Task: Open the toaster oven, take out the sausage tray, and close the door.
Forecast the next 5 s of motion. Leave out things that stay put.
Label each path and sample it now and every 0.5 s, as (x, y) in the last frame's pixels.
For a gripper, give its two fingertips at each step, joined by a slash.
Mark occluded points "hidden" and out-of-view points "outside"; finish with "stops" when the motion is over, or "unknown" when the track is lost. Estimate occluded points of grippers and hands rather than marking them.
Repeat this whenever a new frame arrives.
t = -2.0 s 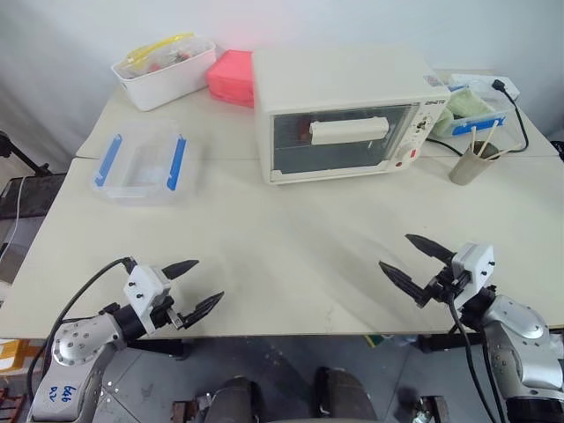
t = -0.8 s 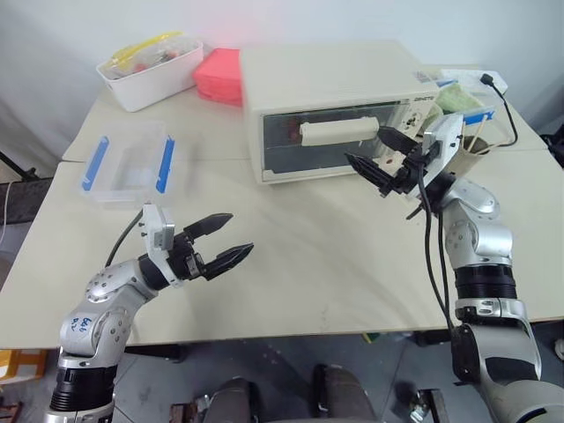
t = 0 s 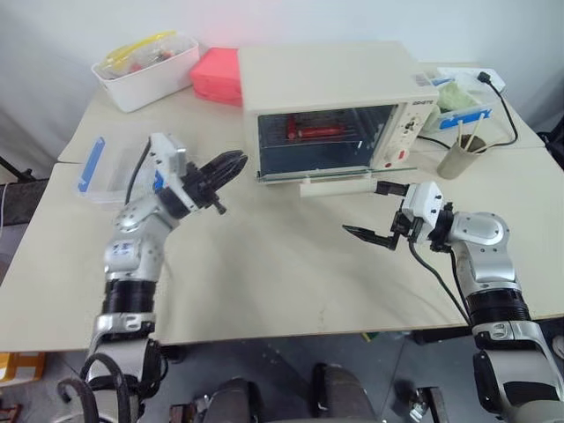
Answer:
glass oven door with white handle: (333, 178) (341, 187) (341, 197) (334, 202) (327, 207) (322, 209) (320, 209) (317, 208) stops
metal baking tray: (311, 128) (321, 128) (322, 128) (318, 128) (313, 128) (308, 127) (306, 126) (304, 130) (304, 131) (302, 131) (304, 142)
red sausage: (291, 126) (301, 127) (303, 127) (298, 126) (293, 126) (287, 125) (285, 124) (284, 131) (285, 134) (284, 133) (286, 143)
red sausage: (321, 131) (332, 132) (333, 133) (327, 132) (321, 132) (317, 131) (315, 130) (315, 139) (316, 143) (315, 143) (318, 152)
left gripper: (243, 152)/(248, 157) (269, 174)/(272, 178) (280, 192)/(284, 196) (265, 197)/(277, 210) (251, 203)/(269, 224) (249, 207)/(269, 232) (264, 173)/(285, 197) (264, 139)/(285, 161) (262, 135)/(283, 156) (265, 132)/(286, 153) (264, 130)/(285, 151)
right gripper: (365, 185)/(342, 226) (389, 225)/(366, 262) (416, 250)/(391, 282) (382, 198)/(367, 223) (348, 147)/(343, 164) (329, 135)/(328, 143) (326, 138)/(326, 143) (325, 149)/(325, 154) (328, 150)/(324, 163) (330, 148)/(330, 153) (333, 158)/(334, 163)

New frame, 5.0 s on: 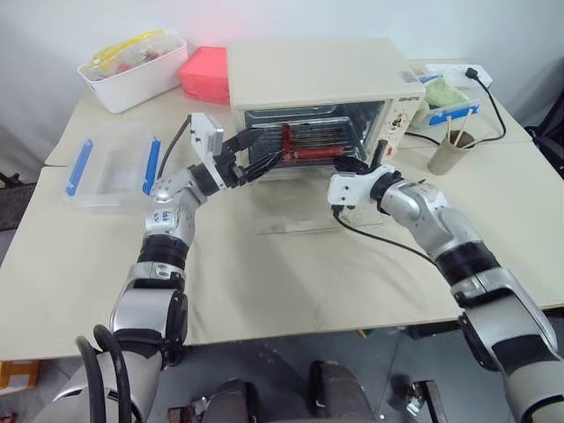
glass oven door with white handle: (315, 205) (319, 203) (323, 201) (324, 201) (324, 201) (323, 203) (323, 204) (335, 192) (341, 141) (337, 142) (351, 143)
metal baking tray: (304, 142) (306, 167) (309, 192) (297, 198) (288, 204) (226, 223) (175, 216) (174, 217) (203, 228) (273, 262) (332, 245)
red sausage: (286, 143) (286, 167) (286, 191) (277, 199) (271, 203) (227, 219) (178, 208) (179, 212) (211, 226) (292, 264) (368, 263)
red sausage: (318, 152) (319, 178) (320, 203) (311, 210) (304, 214) (262, 226) (215, 201) (208, 197) (241, 217) (315, 281) (365, 273)
left gripper: (264, 130)/(285, 151) (254, 162)/(267, 175) (244, 194)/(249, 199) (260, 194)/(255, 200) (260, 204)/(256, 210) (196, 229)/(193, 235) (157, 231)/(158, 238) (159, 233)/(159, 240) (185, 241)/(183, 249) (245, 261)/(240, 267) (305, 239)/(300, 243)
right gripper: (333, 158)/(334, 163) (334, 183)/(336, 189) (336, 208)/(337, 215) (324, 214)/(327, 221) (323, 217)/(321, 229) (405, 216)/(399, 227) (397, 233)/(397, 236) (388, 204)/(388, 209) (425, 146)/(420, 157) (412, 270)/(399, 317) (457, 256)/(431, 298)

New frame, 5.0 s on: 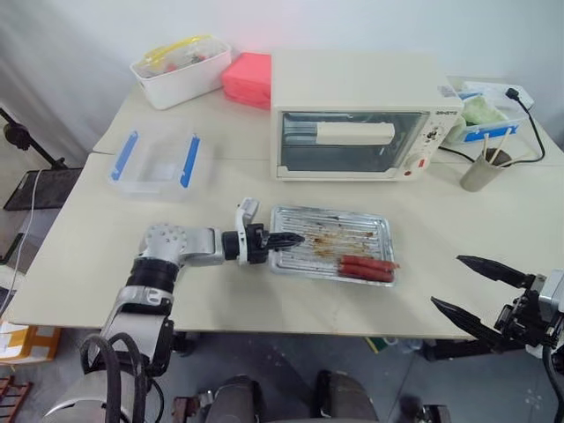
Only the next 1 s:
glass oven door with white handle: (351, 143) (332, 141) (336, 141)
metal baking tray: (332, 245) (320, 247) (322, 249)
red sausage: (368, 263) (354, 256) (357, 258)
red sausage: (365, 273) (352, 267) (354, 269)
left gripper: (305, 239)/(300, 243) (287, 237)/(284, 241) (197, 241)/(209, 274)

